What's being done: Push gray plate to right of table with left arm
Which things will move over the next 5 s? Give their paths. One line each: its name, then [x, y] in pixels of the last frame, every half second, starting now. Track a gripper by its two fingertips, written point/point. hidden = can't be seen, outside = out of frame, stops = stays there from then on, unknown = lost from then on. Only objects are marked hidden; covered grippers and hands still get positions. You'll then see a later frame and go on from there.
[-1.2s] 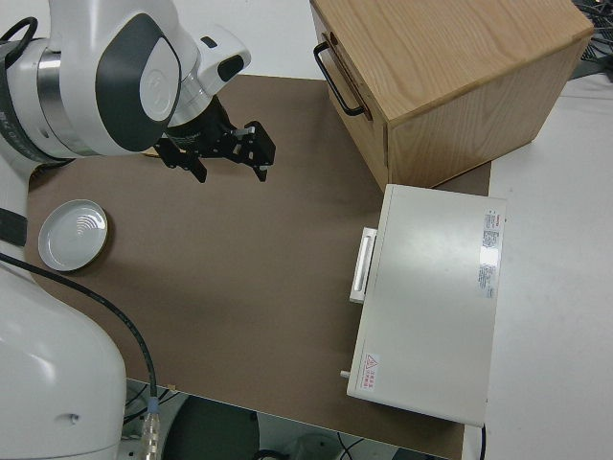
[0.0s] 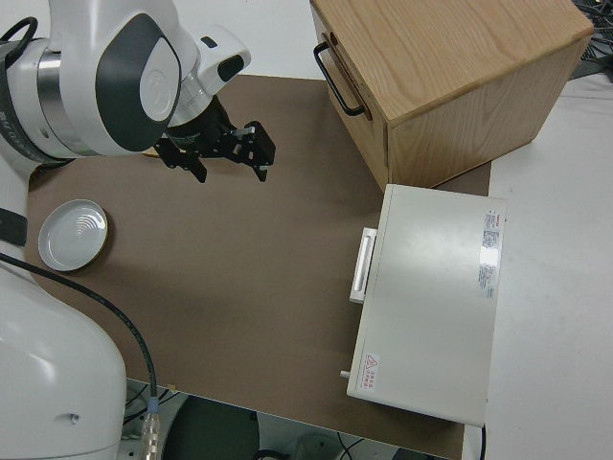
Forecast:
gray plate: [73, 235] [73, 235] [73, 235] [73, 235] [73, 235] [73, 235] [73, 235] [73, 235] [86, 239] [108, 245] [133, 250]
left gripper: outside outside outside outside [43, 220]/[21, 228] [44, 224]/[27, 231] [46, 231]/[36, 235] [46, 234]/[41, 237] [56, 237]/[53, 240] [77, 243]/[74, 246] [100, 249]/[97, 252]

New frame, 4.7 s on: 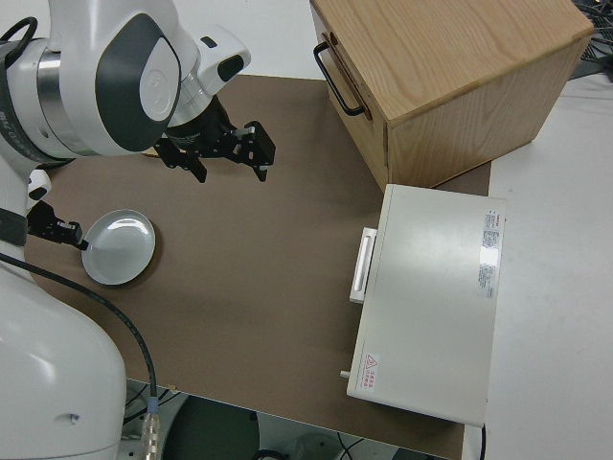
gray plate: [118, 247] [145, 252] [173, 257] [189, 260] [198, 261] [206, 262] stops
left gripper: [86, 246]/[83, 249] [113, 252]/[110, 255] [139, 258]/[136, 261] [156, 260]/[148, 264] [168, 260]/[151, 265] [180, 260]/[153, 265] [127, 225]/[97, 227] [68, 188]/[36, 186] outside outside outside

